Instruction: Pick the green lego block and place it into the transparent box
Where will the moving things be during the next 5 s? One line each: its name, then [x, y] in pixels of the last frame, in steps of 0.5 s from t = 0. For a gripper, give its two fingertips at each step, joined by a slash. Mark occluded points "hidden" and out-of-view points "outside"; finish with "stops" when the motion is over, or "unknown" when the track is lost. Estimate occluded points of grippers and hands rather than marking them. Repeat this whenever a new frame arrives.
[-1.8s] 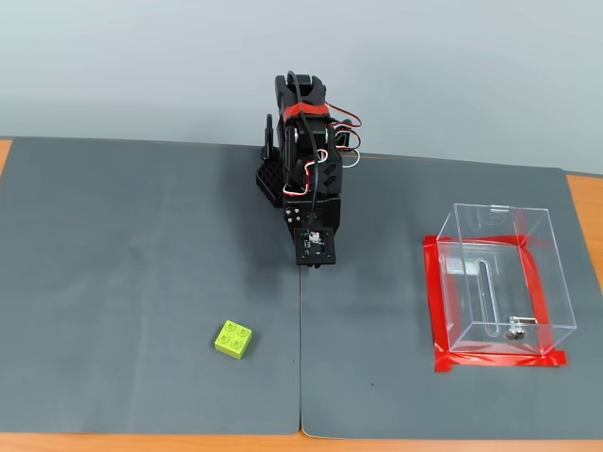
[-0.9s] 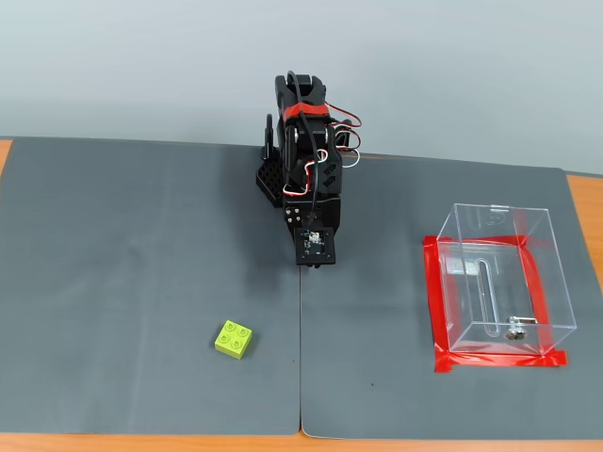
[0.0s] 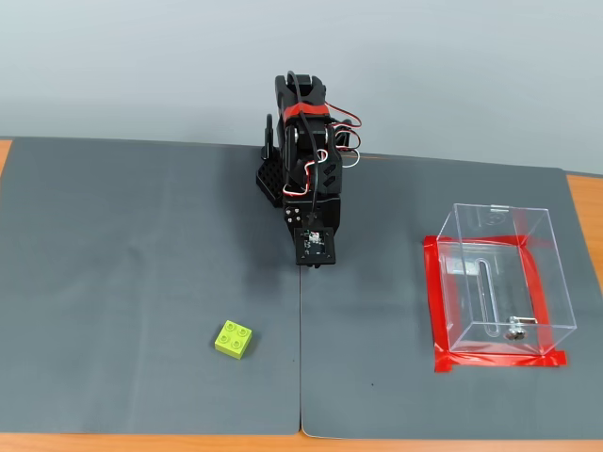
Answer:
gripper: [311, 268]/[311, 268] [311, 268]/[311, 268] [310, 266]/[310, 266] [315, 279]/[315, 279] [283, 301]/[283, 301] [241, 310]/[241, 310] [255, 319]/[224, 311] [259, 328]/[207, 316] [257, 341]/[206, 329] [252, 352]/[202, 340] [253, 351]/[204, 339]

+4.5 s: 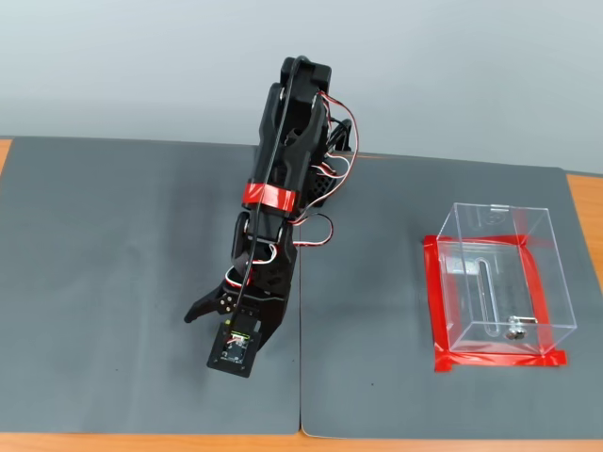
green lego block: [234, 339] [236, 339] [239, 339] [241, 339] hidden [235, 321] [298, 305] [404, 277] [463, 259] [491, 246] [508, 236]
gripper: [252, 352]/[202, 340] [253, 351]/[204, 339] [254, 349]/[209, 338] [254, 350]/[236, 345] [253, 350]/[236, 346] [251, 337]/[233, 333] [272, 313]/[252, 309] [408, 286]/[389, 291] [496, 232]/[486, 243] [505, 235]/[497, 246] [508, 229]/[503, 241]

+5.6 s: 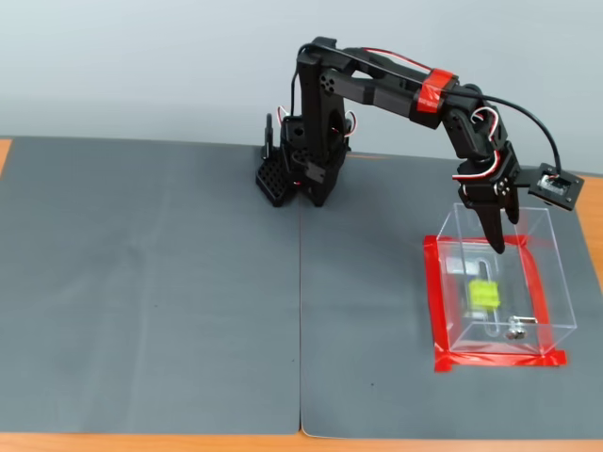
gripper: [516, 226]/[508, 245] [536, 208]/[534, 213] [490, 214]/[490, 214] [403, 219]/[403, 219] [340, 226]/[339, 226] [329, 251]/[329, 251] [311, 268]/[311, 268] stops

